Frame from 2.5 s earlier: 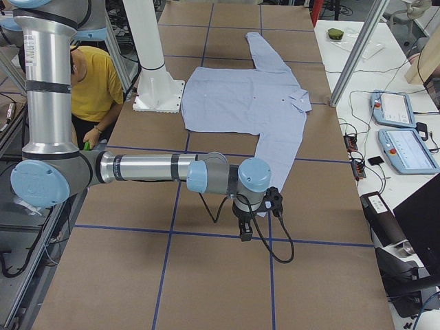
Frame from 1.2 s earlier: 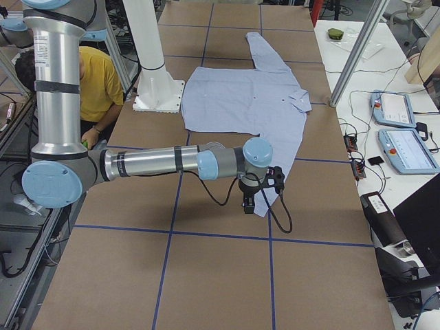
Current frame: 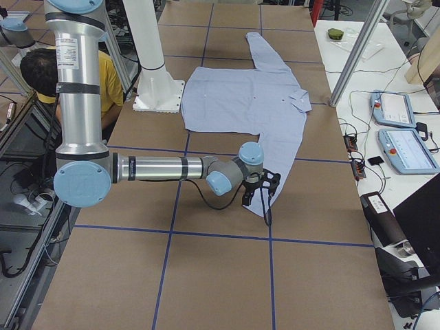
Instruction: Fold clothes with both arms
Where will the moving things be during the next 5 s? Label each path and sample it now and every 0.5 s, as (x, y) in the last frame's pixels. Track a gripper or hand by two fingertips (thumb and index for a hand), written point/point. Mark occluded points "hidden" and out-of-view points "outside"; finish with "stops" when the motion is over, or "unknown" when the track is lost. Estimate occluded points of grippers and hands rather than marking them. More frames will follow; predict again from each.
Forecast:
light blue shirt: (253, 110) (253, 110) (253, 110) (253, 110) (253, 110) (253, 108) (251, 104) (250, 100) (249, 97) stops
metal rod with green handle: hidden hidden hidden hidden hidden hidden hidden hidden (82, 174) (78, 183) (76, 189)
robot's right gripper: (255, 186)/(248, 203) (255, 188)/(247, 205) (252, 192)/(244, 208) (250, 195)/(243, 209) (247, 201)/(245, 204) (251, 188)/(251, 188) (271, 146)/(270, 146) (277, 100)/(277, 100) (278, 75)/(278, 75) (273, 67)/(273, 67) (273, 66)/(273, 66)

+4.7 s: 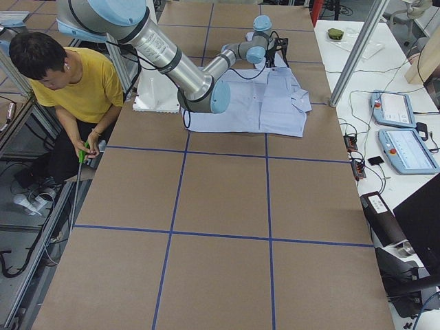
robot's left gripper: outside outside outside outside/(257, 1) (261, 4)/(261, 8) (257, 18)/(259, 22) (252, 26)/(254, 30) (250, 31)/(252, 34) (248, 33)/(250, 36) (249, 35)/(249, 35) (254, 33)/(254, 33)
robot's right gripper: (273, 67)/(273, 67) (272, 64)/(272, 64) (270, 59)/(269, 65) (271, 52)/(267, 65) (276, 60)/(270, 73) (276, 71)/(270, 85) (277, 73)/(271, 88) stops

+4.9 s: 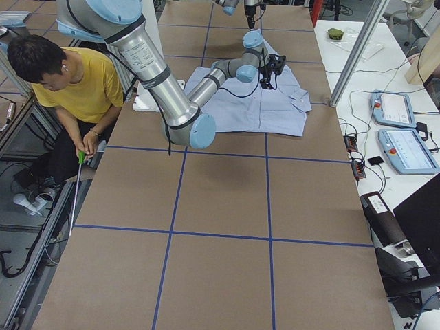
metal rod with green handle: (76, 190) (78, 187) (79, 185) (80, 182) (82, 180) (82, 178) stops
robot's left gripper: (251, 34)/(251, 34) (264, 37)/(264, 37) (271, 60)/(271, 60) (269, 78)/(269, 78) (260, 90)/(260, 90) (257, 94)/(257, 94) (259, 95)/(260, 95) (252, 81)/(254, 80) (247, 63)/(249, 61) (248, 53)/(249, 52) (249, 52)/(250, 52)
robot's right gripper: (276, 74)/(270, 89) (277, 80)/(271, 95) (275, 98)/(270, 114) (273, 107)/(267, 123) (273, 108)/(267, 123) (272, 111)/(266, 127) (269, 113)/(263, 129) (256, 104)/(249, 119) (229, 101)/(219, 114) (209, 104)/(198, 115) (196, 107)/(184, 118)

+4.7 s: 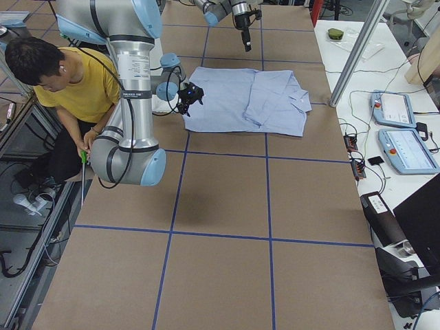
metal rod with green handle: (83, 176) (84, 175) (85, 173) (86, 172) (87, 169) stops
hand on the left: (87, 151)/(82, 157) (88, 150)/(83, 157) (88, 149)/(83, 157) (88, 149)/(84, 157) (89, 149)/(84, 157) (89, 148)/(85, 156) (89, 148)/(85, 156) (89, 148)/(85, 157) (90, 146)/(86, 154) (91, 144)/(87, 151) (92, 142)/(88, 149)
hand on the right: (86, 145)/(89, 153) (86, 145)/(90, 153) (87, 145)/(90, 153) (88, 145)/(91, 153) (88, 145)/(91, 153) outside outside outside outside (83, 171)/(88, 179) (83, 171)/(88, 179)
robot's left gripper: (248, 52)/(249, 51) (249, 52)/(250, 52) (249, 53)/(250, 52) (249, 53)/(250, 52) (249, 53)/(251, 53) (245, 54)/(249, 54) (228, 58)/(231, 59) (214, 60)/(217, 63) (201, 65)/(205, 69) (197, 67)/(200, 72) (199, 68)/(201, 71)
robot's right gripper: (202, 105)/(190, 116) (194, 112)/(182, 121) (193, 120)/(182, 128) (193, 122)/(182, 130) (192, 124)/(185, 130) (189, 126)/(188, 126) stops

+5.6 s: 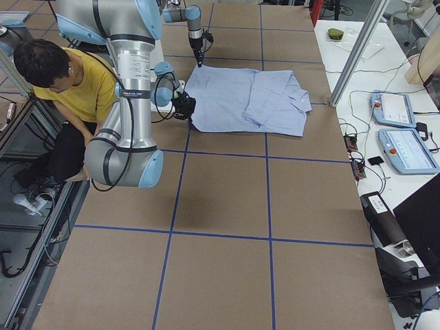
light blue shirt: (246, 100) (249, 99) (255, 97) (263, 98) (270, 100) (274, 99) (275, 99) stops
robot's left gripper: (200, 68)/(200, 68) (203, 59)/(203, 60) (226, 49)/(226, 49) (244, 41)/(244, 41) (263, 47)/(263, 47) (279, 53)/(280, 53) (289, 60)/(289, 60) (291, 65)/(293, 64) (293, 64)/(298, 63) (294, 60)/(300, 59) (293, 58)/(298, 57)
robot's right gripper: (191, 122)/(191, 122) (204, 112)/(203, 113) (222, 102)/(222, 102) (245, 96)/(244, 96) (263, 96)/(263, 96) (275, 103)/(274, 103) (284, 113)/(284, 114) (292, 120)/(292, 121) (307, 116)/(300, 122) (302, 106)/(288, 118) (266, 112)/(253, 123)

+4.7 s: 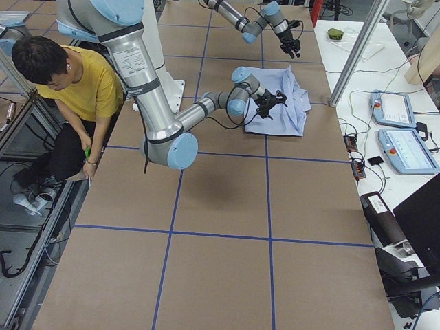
light blue shirt: (275, 102) (275, 102) (275, 102) (271, 103) (256, 106) (240, 109) (219, 112) (210, 113) stops
metal rod with green handle: (89, 167) (87, 169) (85, 170) (83, 169) (84, 168) (84, 168) (84, 169) (84, 169) (83, 169) (79, 160) (75, 150)
hand on the left: (91, 146)/(85, 153) (89, 146)/(83, 152) (87, 147)/(81, 153) (87, 150)/(80, 154) (86, 148)/(80, 153) (85, 145)/(79, 152) (84, 143)/(79, 149) (82, 143)/(77, 150) (81, 144)/(76, 152) (75, 138)/(69, 145) (68, 130)/(63, 138)
hand on the right: (85, 175)/(90, 181) (84, 173)/(90, 178) (75, 150)/(78, 155) (55, 100)/(51, 106) (58, 97)/(53, 103) (60, 95)/(55, 99) (63, 93)/(58, 98) (69, 112)/(66, 118) (77, 143)/(76, 152) (78, 145)/(78, 153) (78, 146)/(80, 153)
robot's left gripper: (294, 58)/(299, 57) (292, 57)/(297, 57) (291, 57)/(296, 56) (291, 57)/(296, 56) (292, 57)/(297, 56) (290, 55)/(295, 54) (278, 54)/(283, 52) (252, 59)/(258, 58) (237, 71)/(242, 71) (230, 76)/(234, 76) (229, 78)/(231, 78)
robot's right gripper: (285, 107)/(271, 119) (259, 115)/(246, 126) (259, 121)/(247, 131) (256, 127)/(254, 130) (245, 122)/(245, 122) (202, 108)/(202, 108) (167, 100)/(167, 101) (195, 88)/(185, 96) (230, 91)/(216, 104) (240, 95)/(227, 108) (242, 93)/(229, 106)

